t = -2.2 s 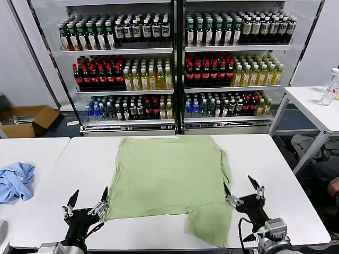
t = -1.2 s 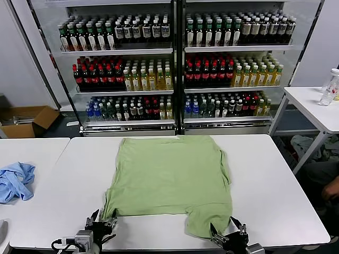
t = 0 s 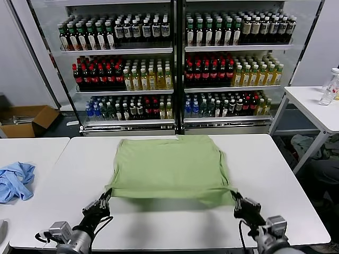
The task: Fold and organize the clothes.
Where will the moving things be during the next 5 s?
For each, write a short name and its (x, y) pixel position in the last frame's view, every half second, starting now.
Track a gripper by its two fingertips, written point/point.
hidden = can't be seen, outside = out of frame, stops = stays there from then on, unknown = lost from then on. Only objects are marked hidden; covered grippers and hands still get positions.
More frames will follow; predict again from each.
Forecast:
light green shirt: (171, 169) (170, 164) (169, 164) (169, 164) (169, 164) (170, 168) (174, 185) (175, 193) stops
robot's left gripper: (112, 188)/(113, 187) (114, 173)/(115, 173) (111, 169)/(116, 168) (104, 176)/(120, 175) (107, 183)/(118, 182) (116, 190)/(117, 190) (113, 208)/(114, 208) (95, 202)/(105, 201) (93, 179)/(113, 177) (108, 165)/(126, 164) (116, 164)/(127, 164)
robot's right gripper: (231, 178)/(230, 179) (224, 165)/(223, 166) (228, 165)/(217, 168) (232, 173)/(214, 178) (223, 180)/(213, 182) (223, 189)/(221, 189) (234, 207)/(231, 208) (245, 179)/(228, 183) (229, 150)/(210, 153) (219, 145)/(202, 147) (207, 151)/(199, 152)

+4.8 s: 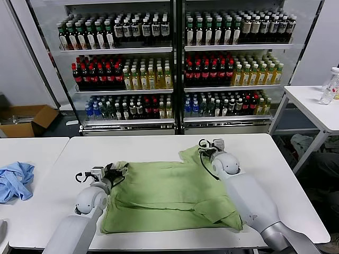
light green shirt: (175, 194) (175, 194) (174, 194) (175, 195) (175, 203) (176, 206) (176, 206) (159, 205) (137, 202) (137, 199) (137, 197)
robot's left gripper: (113, 164)/(128, 164) (119, 165)/(124, 165) (118, 160)/(119, 160) (116, 161)/(117, 161) (119, 184)/(121, 184) (115, 193)/(125, 193) (112, 204)/(125, 203) (108, 202)/(110, 202) (58, 183)/(59, 182) (89, 170)/(90, 170) (130, 173)/(131, 172)
robot's right gripper: (211, 150)/(199, 151) (203, 153)/(200, 153) (201, 139)/(200, 139) (215, 143)/(214, 143) (230, 176)/(229, 176) (234, 188)/(223, 190) (238, 186)/(217, 191) (242, 179)/(221, 183) (240, 173)/(218, 178) (236, 173)/(214, 178) (235, 173)/(214, 179)

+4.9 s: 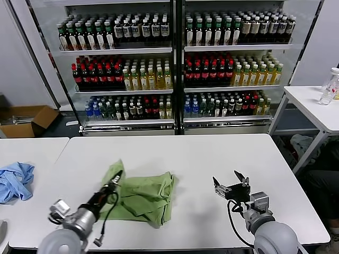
light green shirt: (136, 196) (141, 197) (140, 198) (140, 198) (141, 198) (136, 196) (88, 190) (85, 188) (116, 188) (147, 188) (165, 188)
robot's left gripper: (122, 172)/(123, 171) (147, 178)/(151, 177) (120, 180)/(136, 178) (105, 195)/(124, 192) (113, 196)/(122, 192) (111, 185)/(112, 185) (66, 175)/(67, 174) (80, 166)/(82, 166) (147, 166)/(148, 166) (174, 167)/(180, 165) (140, 166)/(155, 163)
robot's right gripper: (235, 173)/(214, 179) (236, 173)/(215, 179) (231, 175)/(210, 182) (233, 176)/(211, 183) (234, 179)/(213, 186) (237, 182)/(215, 189) (236, 179)/(214, 186) (239, 173)/(217, 180) (242, 168)/(219, 175) (240, 166)/(219, 171) (221, 173)/(201, 177)

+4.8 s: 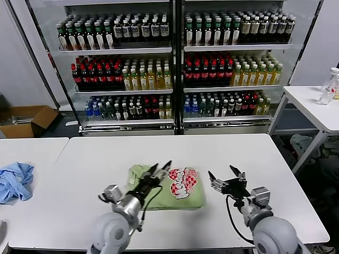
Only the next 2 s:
light green shirt: (166, 188) (165, 188) (166, 188) (172, 184) (177, 181)
robot's left gripper: (161, 164)/(173, 161) (116, 172)/(133, 167) (106, 175)/(124, 170) (106, 176)/(125, 173) (100, 177)/(122, 176)
robot's right gripper: (229, 168)/(209, 173) (206, 176)/(187, 179) (194, 173)/(185, 174) (209, 160)/(203, 161) (239, 152)/(219, 155)

